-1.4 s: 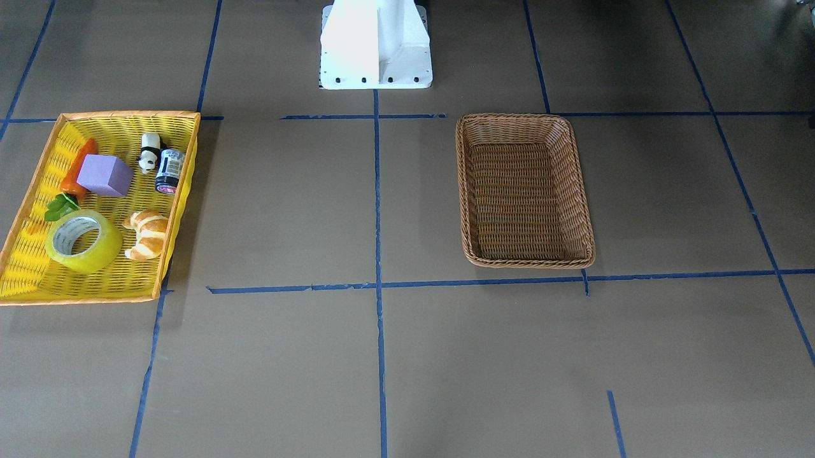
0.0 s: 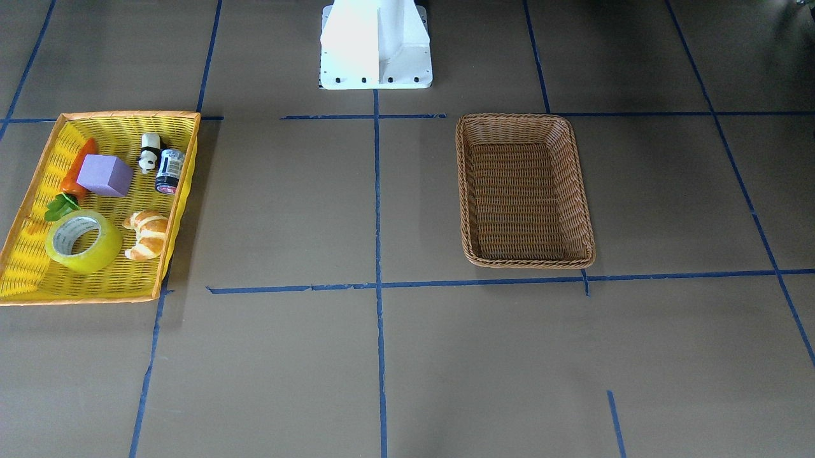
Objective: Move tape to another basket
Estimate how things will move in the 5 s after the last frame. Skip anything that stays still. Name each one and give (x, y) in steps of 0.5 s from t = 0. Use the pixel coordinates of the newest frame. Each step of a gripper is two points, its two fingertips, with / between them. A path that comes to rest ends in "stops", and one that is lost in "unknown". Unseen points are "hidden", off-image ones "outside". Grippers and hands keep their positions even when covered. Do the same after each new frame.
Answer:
yellow tape roll: (84, 242) (84, 242) (84, 242) (84, 242) (84, 242) (84, 242) (86, 243) (90, 244) (101, 241) (114, 238) (126, 234)
robot's left gripper: outside outside outside outside outside outside outside outside outside outside outside/(776, 172)
robot's right gripper: outside (17, 223)/outside (51, 232)/outside (68, 232)/(15, 249) (81, 238)/(30, 254) (79, 242)/(31, 257) (77, 245)/(44, 256) (73, 253)/(62, 256) (52, 254)/(41, 257) (61, 248)/(50, 251) (106, 243)/(96, 247)

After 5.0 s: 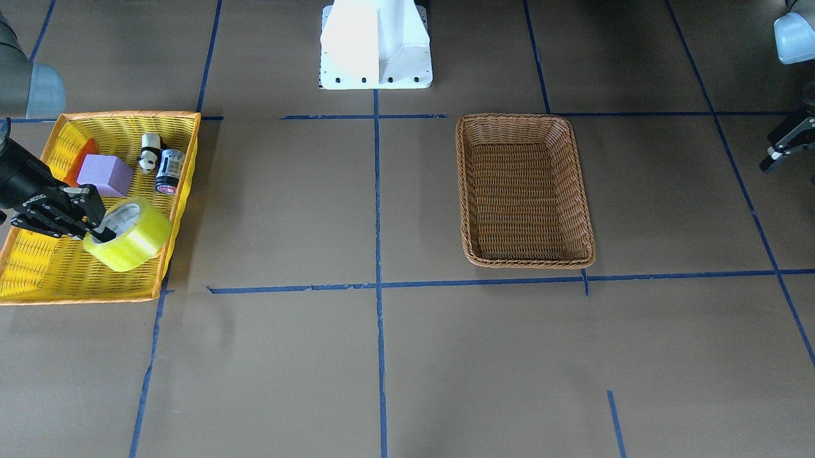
yellow tape roll: (127, 234) (157, 209) (187, 184) (217, 130) (246, 73) (271, 46) (296, 18) (312, 1) hidden hidden hidden
robot's left gripper: outside/(771, 173) (742, 172)/(711, 156) (662, 116)/(641, 89) (528, 63)/(507, 22) outside outside outside outside outside outside outside
robot's right gripper: (110, 243)/(100, 246) (157, 220)/(150, 224) (197, 183)/(193, 189) (217, 141)/(215, 148) (255, 87)/(254, 96) (295, 17)/(294, 29) outside/(315, 4) outside outside outside outside

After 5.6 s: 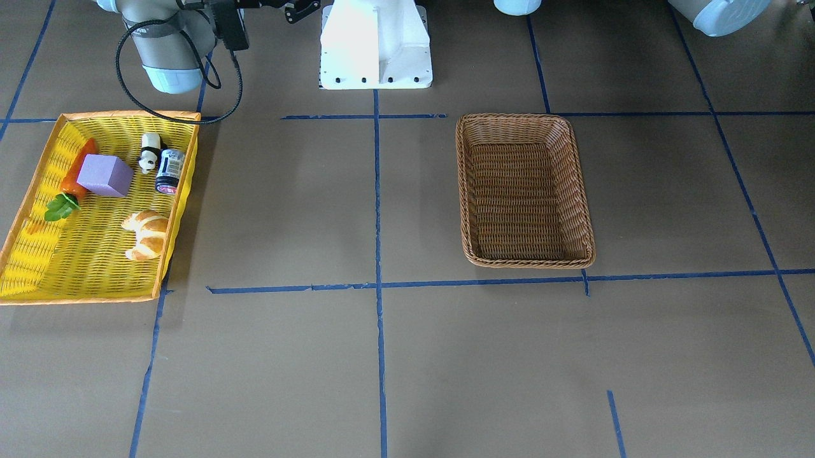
yellow tape roll: hidden hidden hidden hidden hidden hidden (397, 45) (441, 99) (477, 139) (506, 167) (527, 188)
robot's left gripper: outside outside outside outside outside outside (373, 47)/(367, 39) (426, 116)/(417, 111) (494, 161)/(484, 160) (514, 188)/(504, 188) (506, 190)/(495, 190)
robot's right gripper: outside outside outside outside/(340, 2) outside (294, 0)/(290, 49) (271, 91)/(248, 119) (234, 157)/(197, 169) (156, 192)/(103, 200) (61, 187)/outside (46, 179)/outside

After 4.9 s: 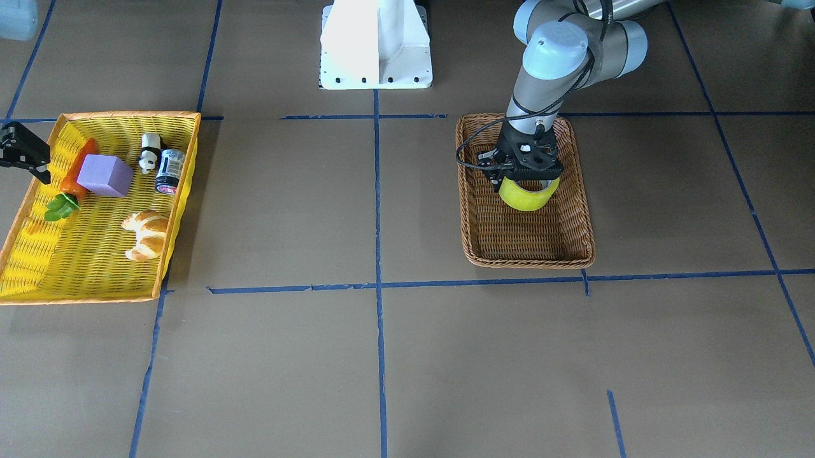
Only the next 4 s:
robot's left gripper: (507, 191)/(498, 191) (523, 190)/(492, 187) (638, 197)/(588, 184) outside/(766, 175) outside outside stops
robot's right gripper: (46, 180)/outside (41, 176)/outside outside outside outside stops

